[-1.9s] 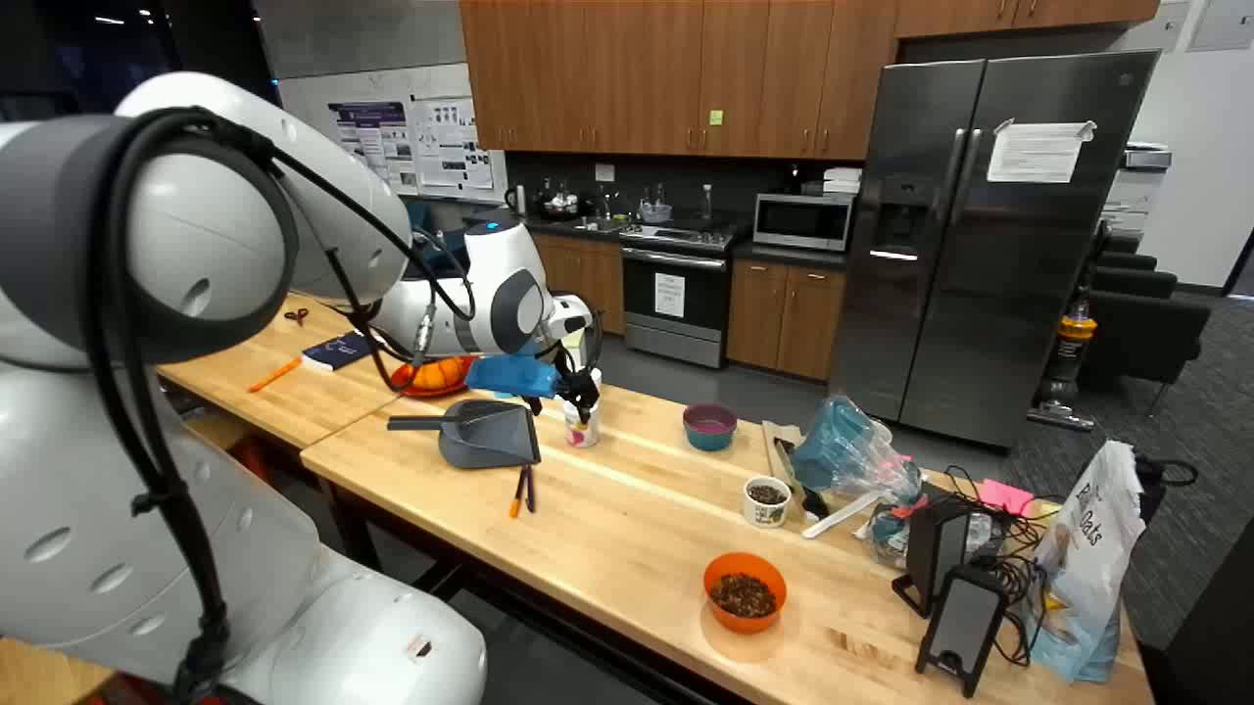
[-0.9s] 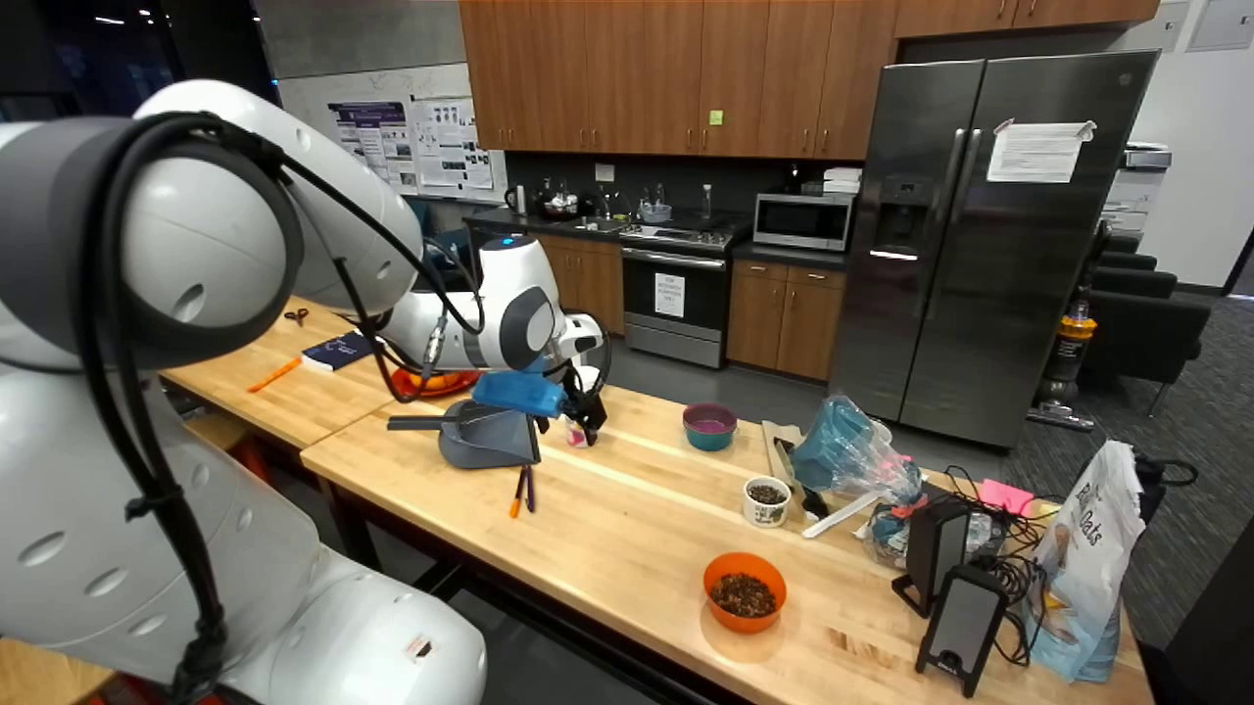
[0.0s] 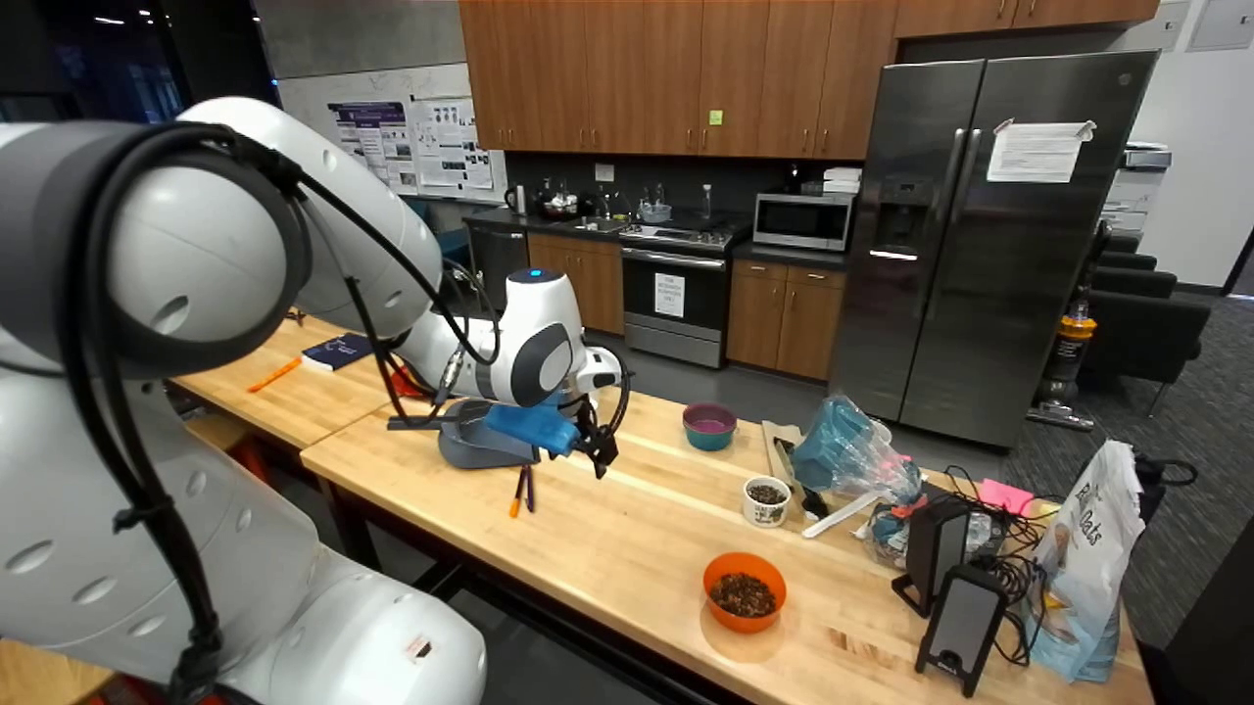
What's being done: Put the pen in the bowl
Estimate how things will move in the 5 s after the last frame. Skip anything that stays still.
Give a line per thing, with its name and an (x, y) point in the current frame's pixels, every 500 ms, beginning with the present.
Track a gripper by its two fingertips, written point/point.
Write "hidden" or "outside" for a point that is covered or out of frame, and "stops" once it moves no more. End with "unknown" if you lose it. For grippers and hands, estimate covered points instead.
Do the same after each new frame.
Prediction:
gripper: (601, 475)/(559, 459) (608, 456)/(561, 447) (615, 456)/(567, 447) (615, 457)/(567, 447) (615, 457)/(566, 448) (611, 462)/(563, 456) (604, 462)/(556, 463) (579, 465)/(533, 470) (571, 463)/(526, 469) (565, 466)/(521, 471) (552, 475)/(508, 479)

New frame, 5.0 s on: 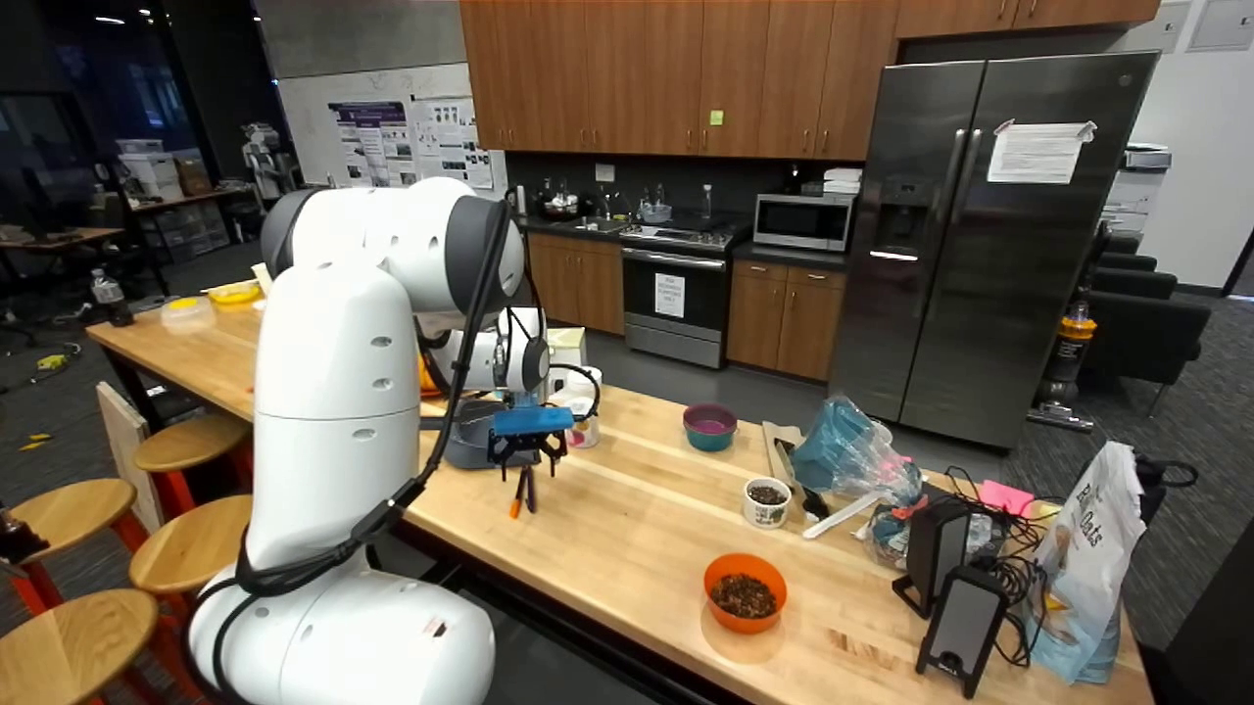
dark purple pen: (531, 490) (531, 489) (531, 486) (531, 484) (530, 482) (521, 469) (511, 454) (506, 444) (533, 437) (567, 429) (601, 422)
gripper: (552, 475)/(508, 479) (549, 484)/(506, 489) (542, 490)/(514, 493) (537, 491)/(531, 492) (537, 491)/(530, 492) (529, 481)/(522, 482) (517, 464)/(511, 466) (510, 457)/(503, 457) (542, 448)/(535, 449) (576, 449)/(568, 448) (607, 437)/(599, 435)

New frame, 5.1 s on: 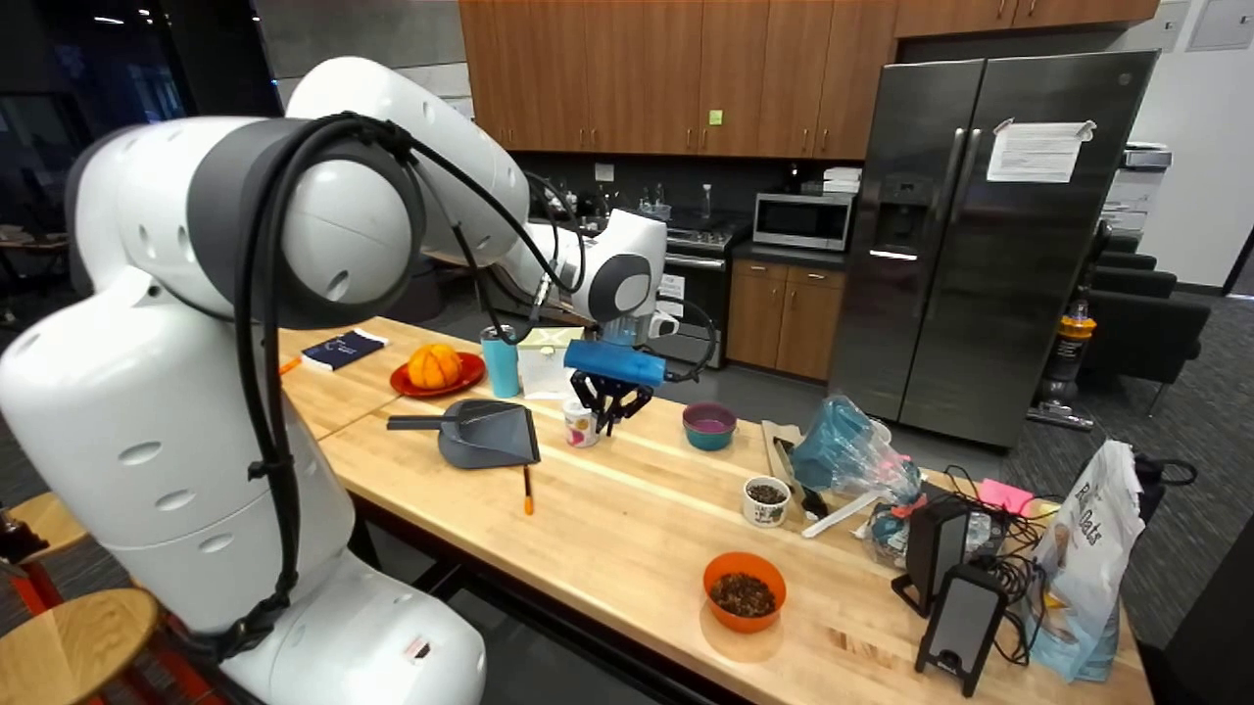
dark purple pen: (605, 421) (633, 412) (650, 411) (657, 418) (694, 409) (696, 402) (699, 405) (701, 407) (707, 412) (722, 419) (690, 404)
gripper: (609, 436)/(601, 434) (641, 424)/(634, 422) (650, 424)/(642, 422) (659, 434)/(652, 431) (693, 421)/(687, 416) (694, 412)/(688, 408) (699, 417)/(692, 413) (700, 415)/(695, 411) (702, 418)/(696, 415) (723, 430)/(717, 426) (690, 416)/(684, 413)

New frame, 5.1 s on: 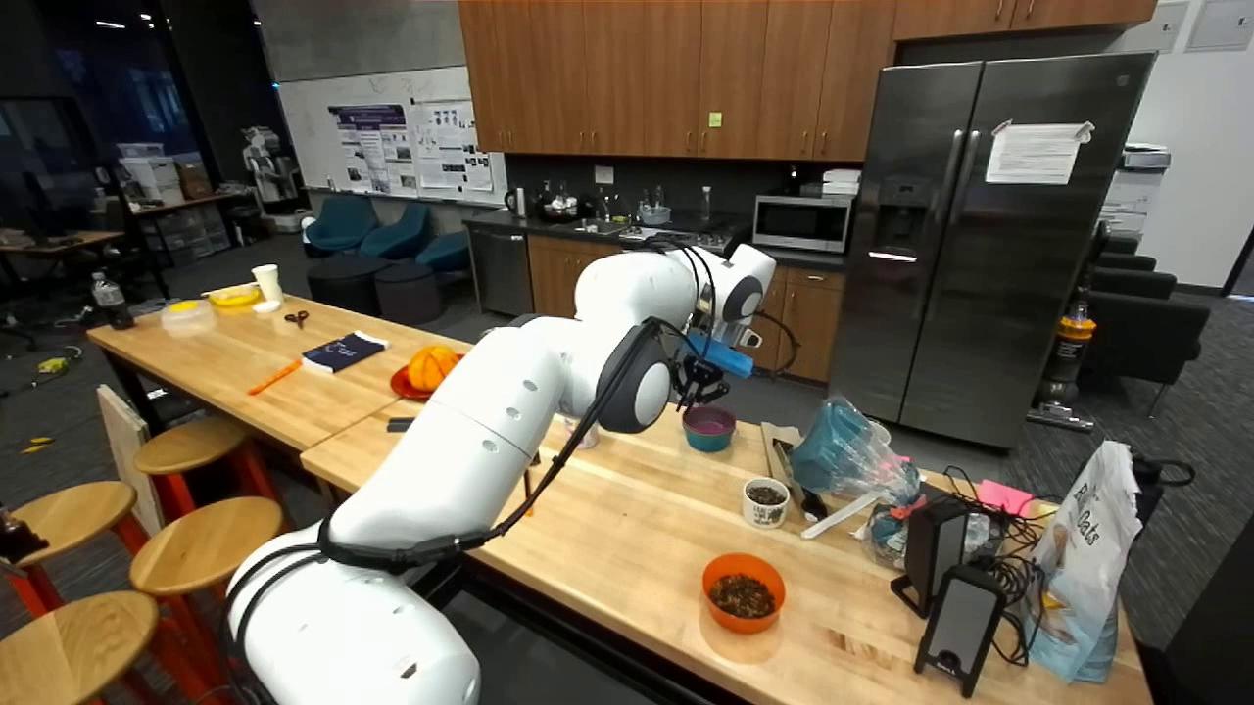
dark purple pen: (686, 401) (710, 401) (714, 401) (724, 429) (730, 457) stops
gripper: (684, 413)/(678, 411) (712, 409)/(706, 407) (716, 404)/(710, 401) (724, 410)/(717, 407) (768, 427)/(742, 417) (804, 431)/(759, 413) (789, 415)/(745, 400) (734, 394)/(694, 378) (735, 414)/(699, 392) (677, 427)/(646, 403) (638, 444)/(613, 418)

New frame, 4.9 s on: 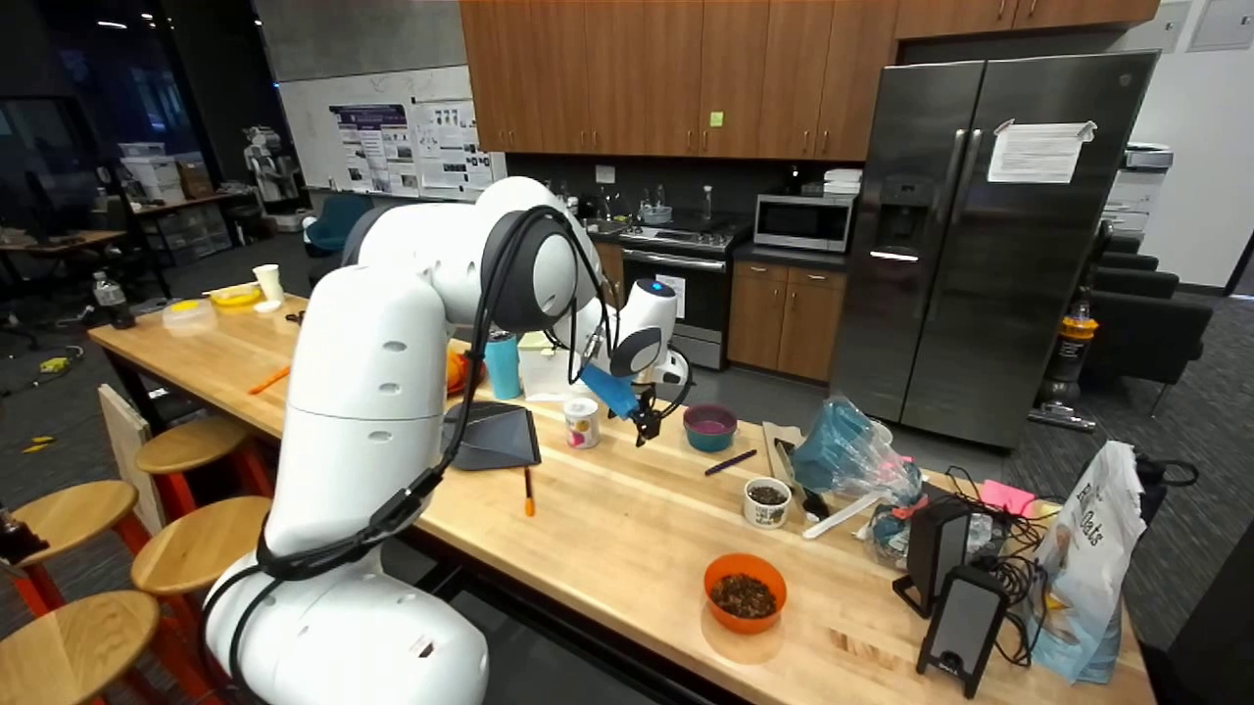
gripper: (639, 444)/(613, 418) (642, 446)/(616, 420) (663, 453)/(637, 426) (684, 460)/(656, 434) (703, 462)/(673, 439) (712, 464)/(682, 441) (715, 473)/(684, 450) (717, 472)/(686, 450) (719, 471)/(688, 449) (718, 476)/(690, 456) (716, 472)/(703, 463)

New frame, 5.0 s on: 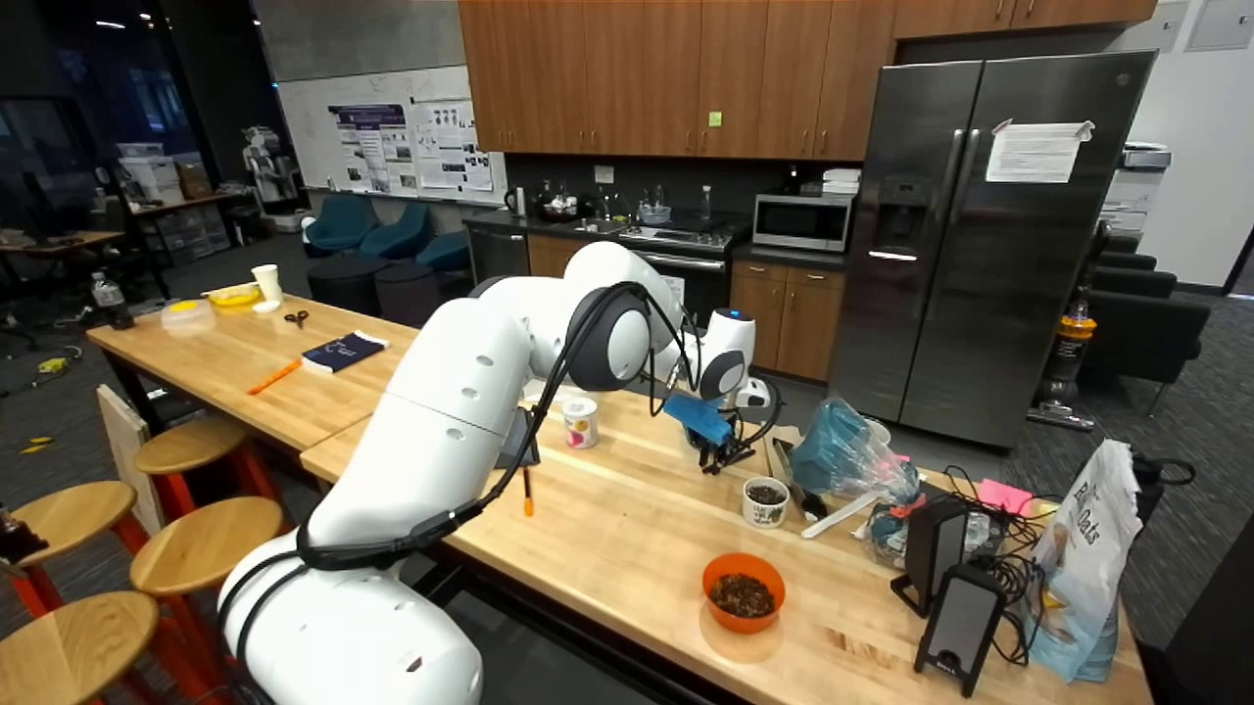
dark purple pen: (729, 462) (723, 455) (697, 436) (670, 417) (649, 400) (630, 383) (617, 376) (604, 378) (607, 380) stops
teal and purple bowl: (709, 427) (707, 425) (691, 420) (674, 414) stops
gripper: (716, 472)/(703, 463) (709, 465)/(704, 462) (691, 448)/(687, 445) (666, 423)/(661, 421) (649, 410)/(645, 407) (625, 389)/(620, 386) (616, 377)/(611, 374) (600, 382)/(597, 377) (599, 390)/(596, 386) (615, 395)/(612, 389) (613, 388)/(610, 383)

